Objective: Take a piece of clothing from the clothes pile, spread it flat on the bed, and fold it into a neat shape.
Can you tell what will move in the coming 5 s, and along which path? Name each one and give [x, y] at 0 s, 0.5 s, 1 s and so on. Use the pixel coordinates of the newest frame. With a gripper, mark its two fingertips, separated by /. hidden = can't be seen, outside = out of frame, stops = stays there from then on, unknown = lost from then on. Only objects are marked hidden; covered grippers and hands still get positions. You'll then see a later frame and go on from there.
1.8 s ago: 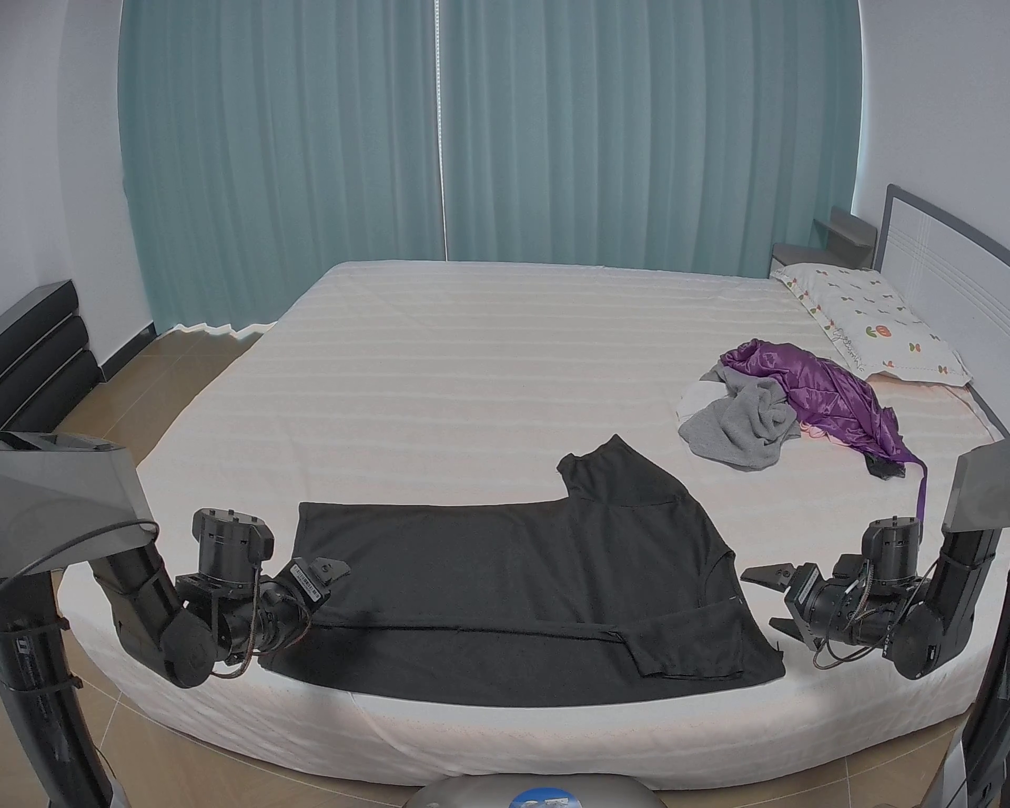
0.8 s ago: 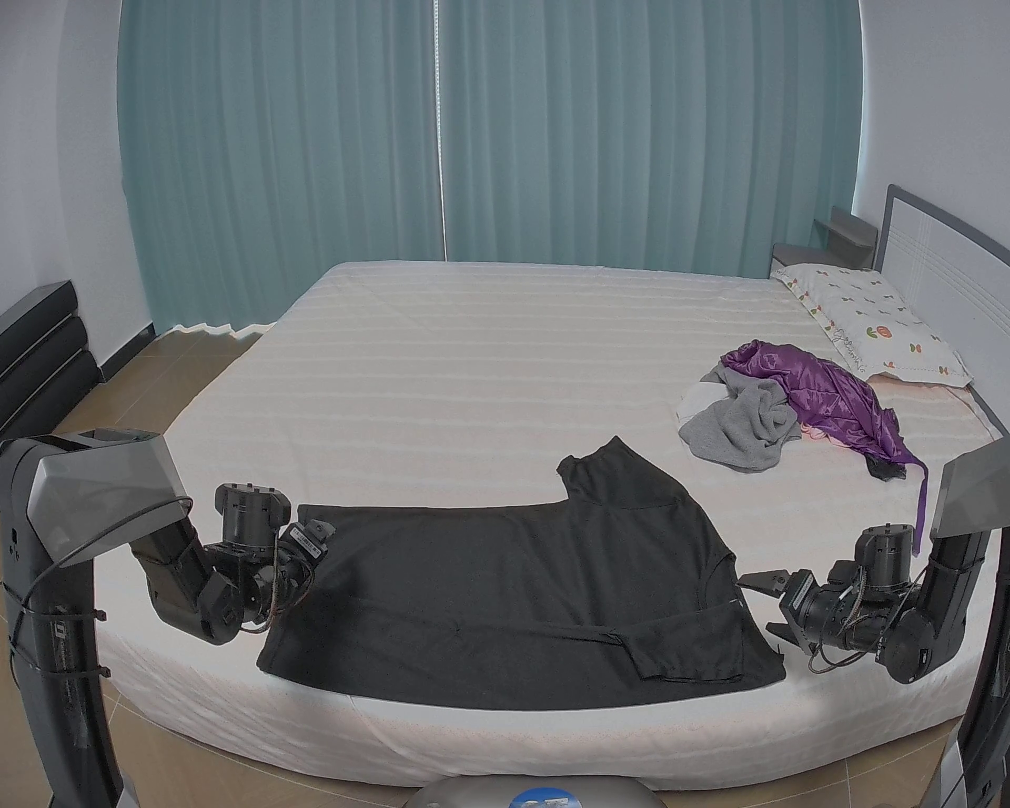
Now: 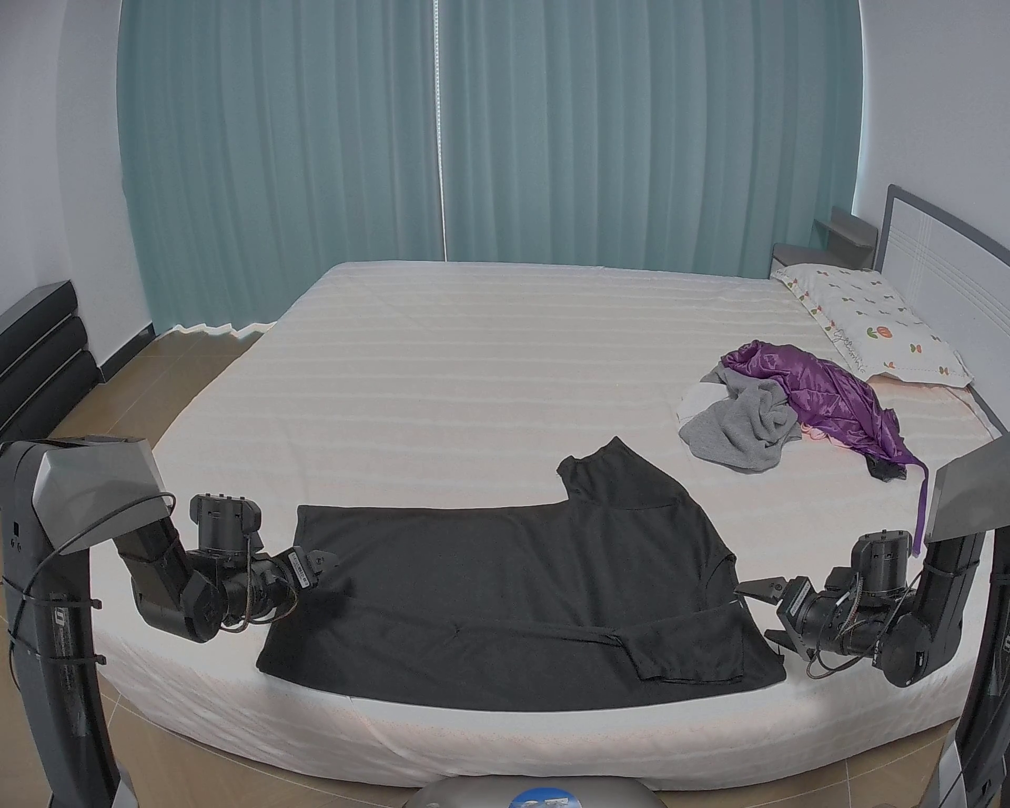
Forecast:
robot's left gripper: [280, 584]/[332, 558] [299, 582]/[315, 574] [282, 577]/[285, 575] [277, 571]/[280, 570] [277, 572]/[280, 570] [282, 571]/[286, 569] [283, 584]/[333, 555] [301, 587]/[319, 578] [285, 588]/[289, 586] [271, 598]/[275, 596] [256, 617]/[260, 615]
robot's right gripper: [739, 590]/[767, 633] [739, 590]/[767, 632] [733, 580]/[762, 620] [714, 566]/[750, 595] [702, 591]/[741, 610] [725, 609]/[728, 609] [723, 611]/[726, 612] [723, 610]/[725, 611] [728, 604]/[730, 605] [754, 603]/[756, 604] [778, 609]/[780, 610]

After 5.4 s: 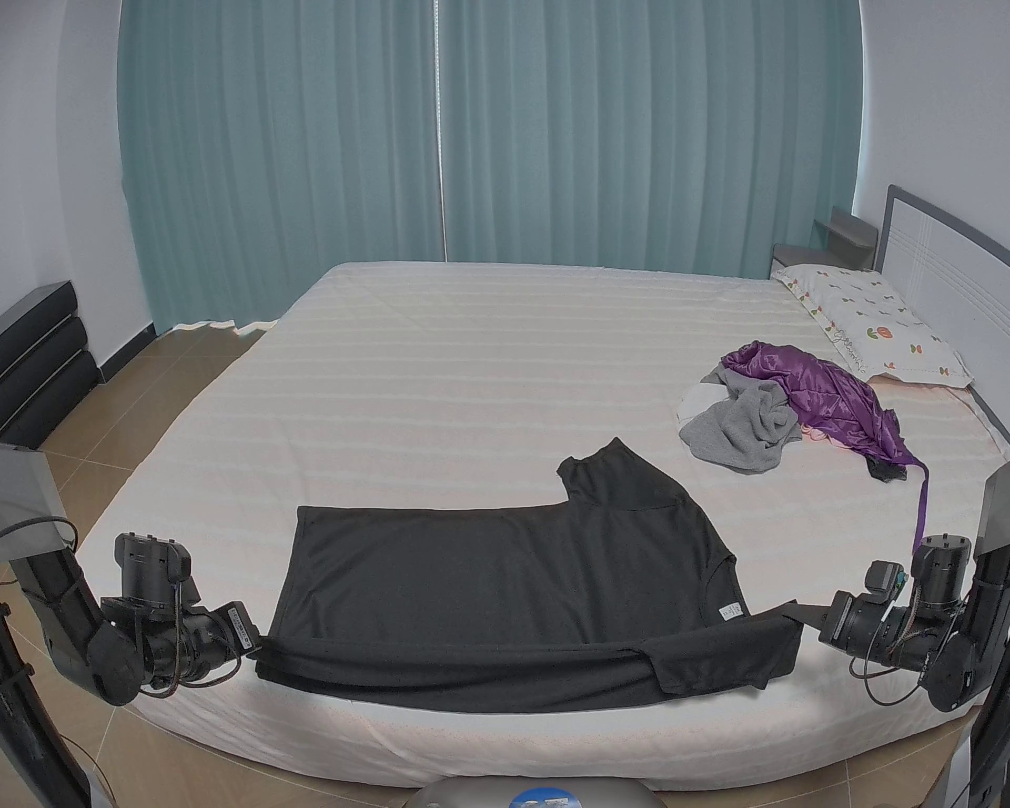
black T-shirt: [535, 597] [535, 600] [534, 602] [532, 600] [532, 600] [532, 600] [532, 601] [532, 620] stops
robot's left gripper: [250, 631]/[254, 629] [246, 639]/[250, 637] [250, 629]/[254, 628] [268, 610]/[272, 609] [280, 609]/[284, 608] [260, 615]/[309, 589] [244, 597]/[288, 556] [253, 585]/[295, 542] [272, 534]/[316, 498] [278, 528]/[322, 495] [295, 527]/[311, 514]
robot's right gripper: [788, 609]/[790, 610] [789, 641]/[791, 642] [791, 635]/[793, 636] [766, 613]/[768, 613] [744, 612]/[746, 613] [729, 606]/[754, 618] [738, 561]/[762, 601] [735, 576]/[759, 616] [733, 579]/[757, 620] stops

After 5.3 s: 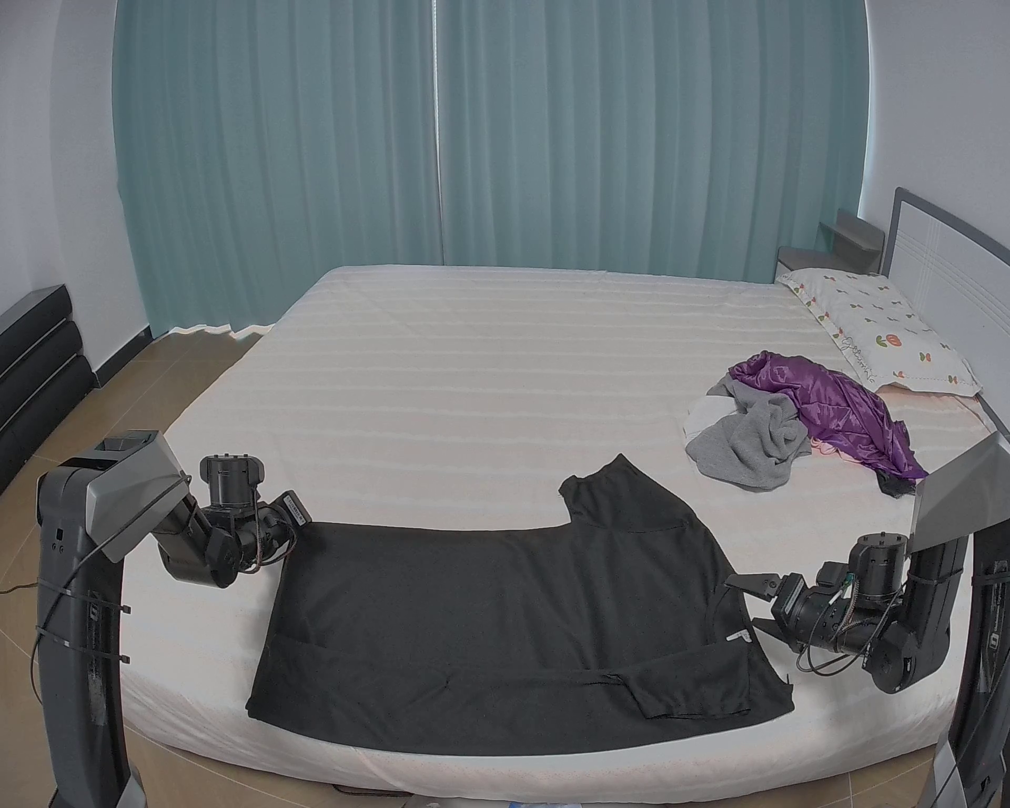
black T-shirt: [532, 628] [532, 628] [532, 628] [532, 628] [532, 628] [533, 627] [526, 620] [526, 619] [526, 623] [526, 636] [526, 653]
robot's left gripper: [297, 516]/[299, 514] [294, 518]/[297, 516] [294, 522]/[297, 520] [294, 524]/[297, 522] [294, 523]/[297, 521] [293, 522]/[296, 519] [279, 505]/[282, 503] [275, 503]/[278, 500] [278, 518]/[281, 515] [273, 533]/[276, 531] [264, 552]/[267, 550]
robot's right gripper: [731, 582]/[756, 621] [710, 531]/[743, 568] [674, 488]/[719, 516] [662, 488]/[706, 512] [686, 504]/[689, 506] [698, 499]/[700, 500] [706, 483]/[708, 484] [716, 471]/[718, 473] [720, 486]/[722, 488] [732, 521]/[734, 523] [741, 557]/[743, 559]

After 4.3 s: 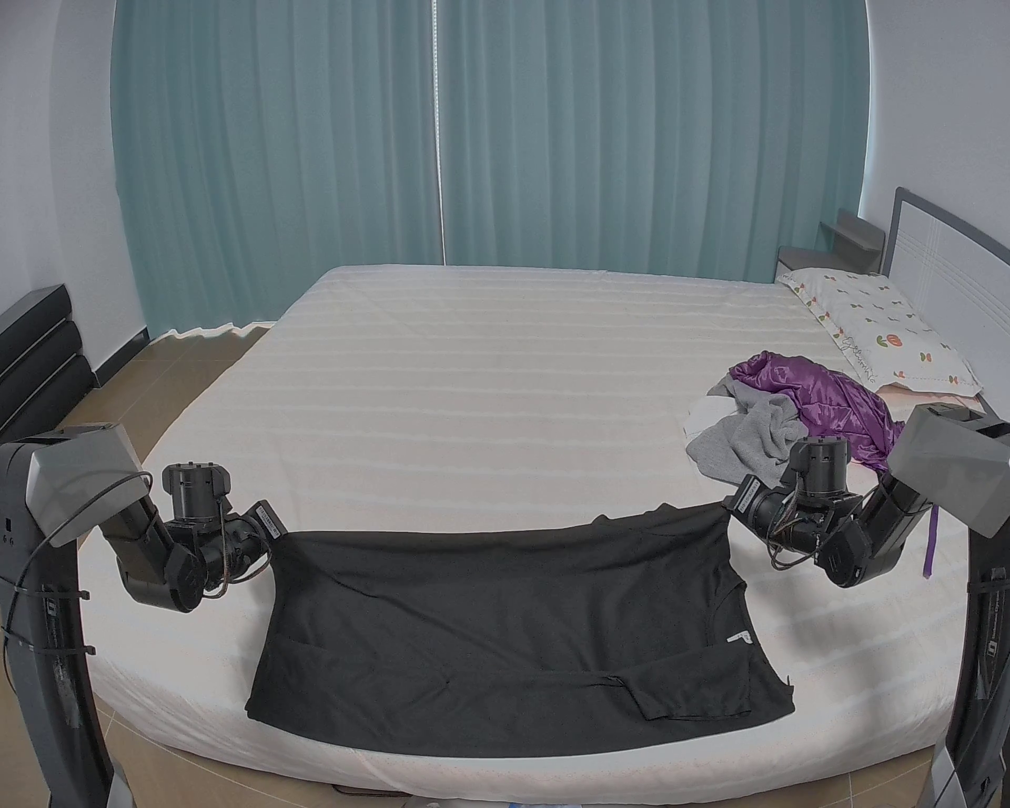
black T-shirt: [526, 630] [526, 646] [526, 659] stops
robot's left gripper: [276, 526]/[278, 524] [268, 547]/[271, 545] [263, 579]/[266, 577] [271, 614]/[274, 612] [249, 622]/[300, 598] [262, 588]/[310, 559] [280, 582]/[283, 580] [266, 573]/[268, 571] [260, 597]/[305, 563] [282, 588]/[285, 587] [265, 574]/[268, 572]
robot's right gripper: [728, 503]/[730, 505] [737, 545]/[739, 547] [747, 581]/[749, 583] [748, 616]/[751, 617] [723, 602]/[769, 623] [715, 558]/[753, 591] stops

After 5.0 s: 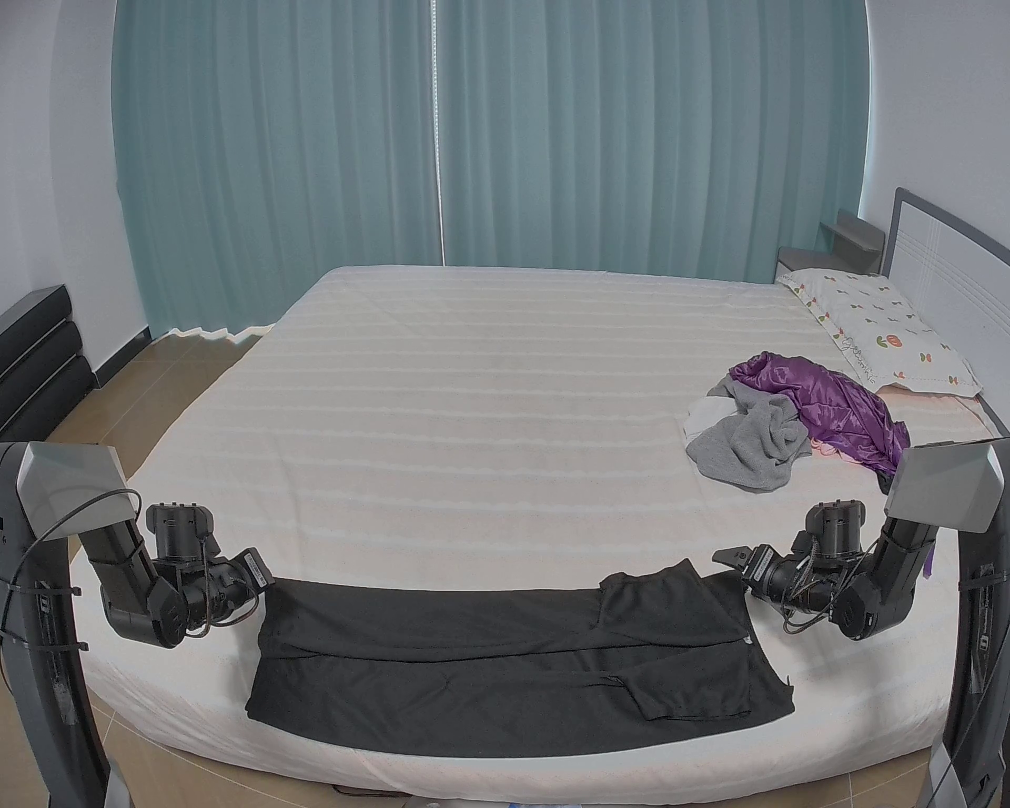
black T-shirt: [526, 664] [524, 664] [524, 664] [525, 663] [526, 664] [526, 663] [526, 645] [526, 636] stops
robot's left gripper: [265, 574]/[268, 572] [266, 568]/[268, 566] [266, 569]/[269, 567] [266, 568]/[269, 567] [248, 583]/[289, 549] [245, 602]/[285, 559] [254, 625]/[301, 585] [267, 614]/[299, 588] [277, 588]/[280, 586] [277, 575]/[280, 573] [277, 574]/[280, 571]
robot's right gripper: [717, 557]/[754, 590] [718, 551]/[756, 585] [729, 566]/[734, 571] [740, 562]/[742, 564] [727, 548]/[759, 580] [734, 552]/[767, 596] [724, 558]/[757, 603] [722, 557]/[755, 601] [704, 552]/[743, 596] [699, 566]/[742, 607] [696, 568]/[739, 606]

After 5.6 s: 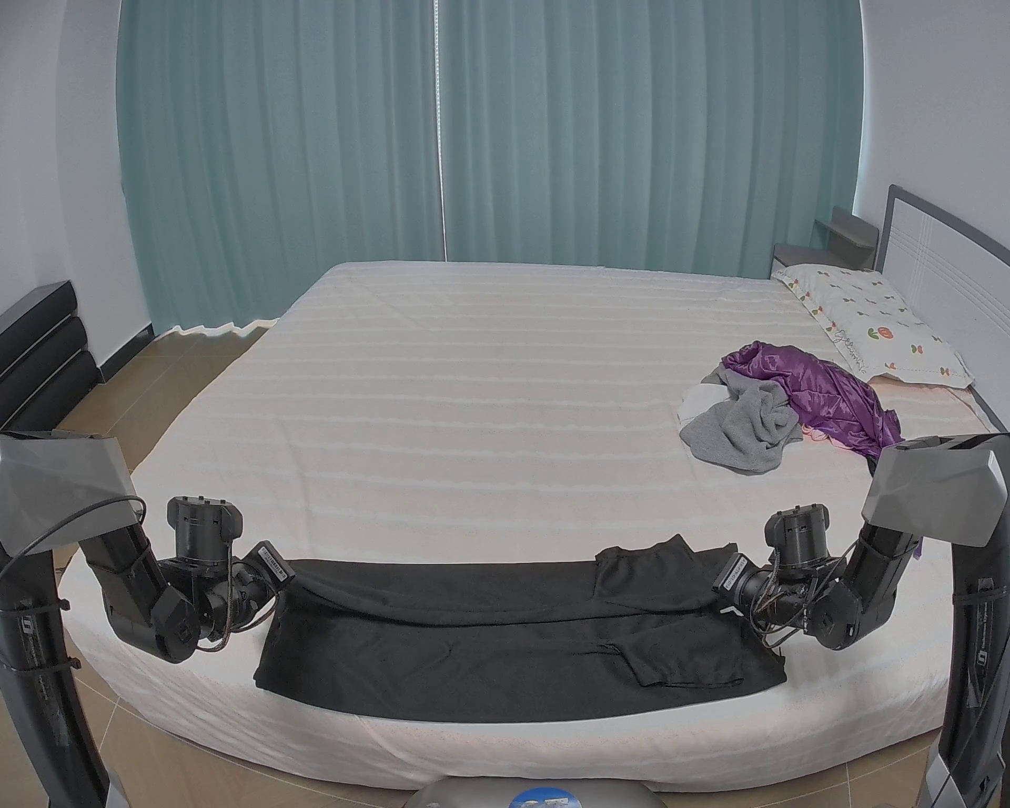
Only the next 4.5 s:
black T-shirt: [526, 634] [524, 633] [514, 603] [516, 607] [521, 632] stops
robot's left gripper: [277, 573]/[280, 570] [272, 544]/[274, 541] [275, 486]/[277, 483] [277, 492]/[280, 490] [268, 556]/[270, 554] [270, 589]/[273, 587] [252, 610]/[298, 576] [266, 575]/[312, 538] [275, 567]/[309, 546] [274, 546]/[276, 544]
robot's right gripper: [717, 586]/[721, 589] [721, 562]/[724, 565] [720, 491]/[723, 495] [721, 501]/[724, 504] [728, 568]/[731, 571] [726, 597]/[730, 599] [708, 578]/[753, 610] [729, 542]/[760, 589] stops

